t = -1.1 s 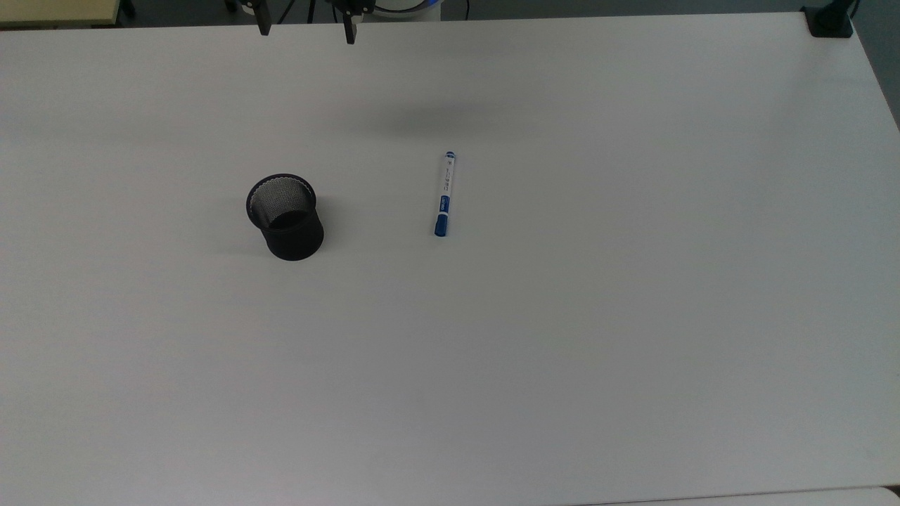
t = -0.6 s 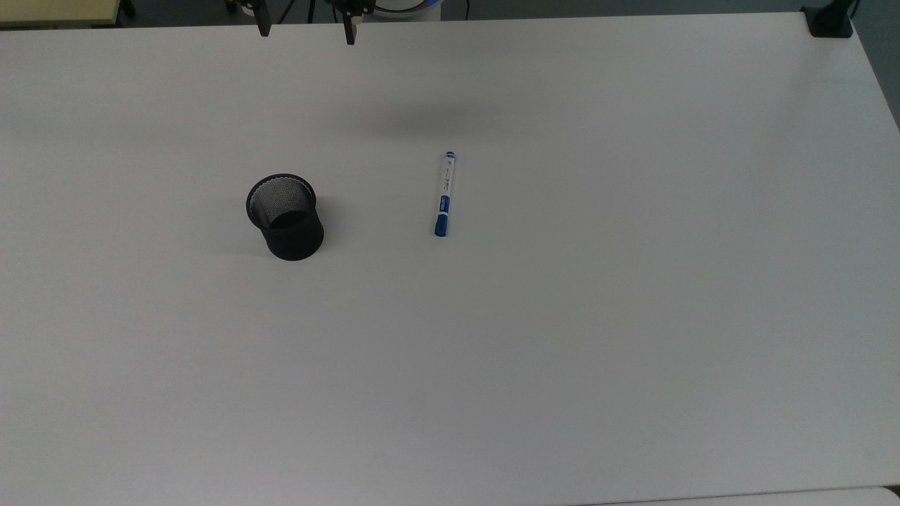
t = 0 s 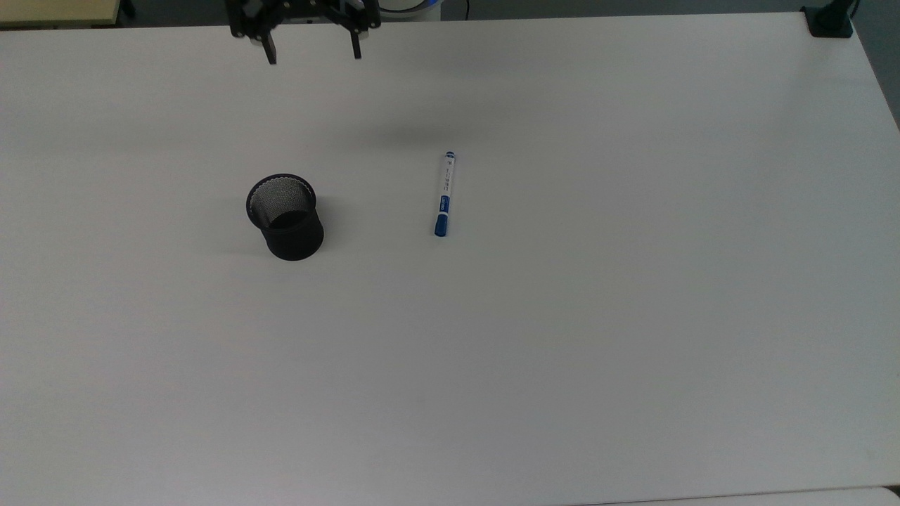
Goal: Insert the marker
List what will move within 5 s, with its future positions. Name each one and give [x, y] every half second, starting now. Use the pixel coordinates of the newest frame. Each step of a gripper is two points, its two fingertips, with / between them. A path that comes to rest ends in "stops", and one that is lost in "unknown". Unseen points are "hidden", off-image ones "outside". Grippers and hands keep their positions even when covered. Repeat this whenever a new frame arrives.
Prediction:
blue and white marker: [446, 194] [446, 194] [446, 194] [446, 194] [445, 196] [383, 175] [295, 152] [239, 151] [250, 186] [279, 226] [273, 222]
gripper: [277, 61]/[355, 56] [361, 155]/[427, 152] [401, 193]/[461, 198] [419, 226]/[463, 233] [436, 236]/[447, 237] [387, 217]/[400, 220] [290, 160]/[304, 162] [226, 159]/[241, 161] [224, 188]/[240, 189] [268, 237]/[283, 237] [254, 227]/[268, 227]

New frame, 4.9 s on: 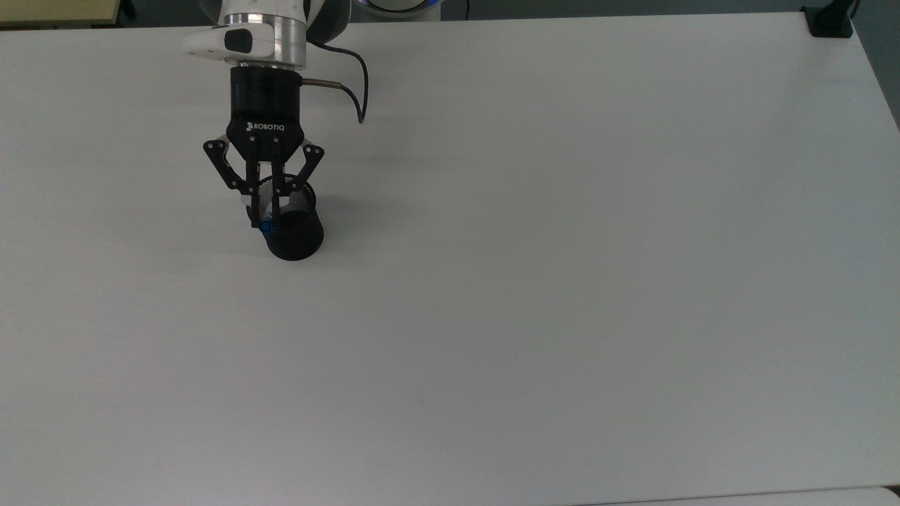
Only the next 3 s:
blue and white marker: [273, 222] [273, 219] [291, 217] stops
gripper: [256, 230]/[271, 230] [250, 223]/[273, 224] [237, 213]/[278, 216] [222, 191]/[299, 205] [250, 172]/[317, 204] [304, 86]/[362, 123] [279, 41]/[357, 53]

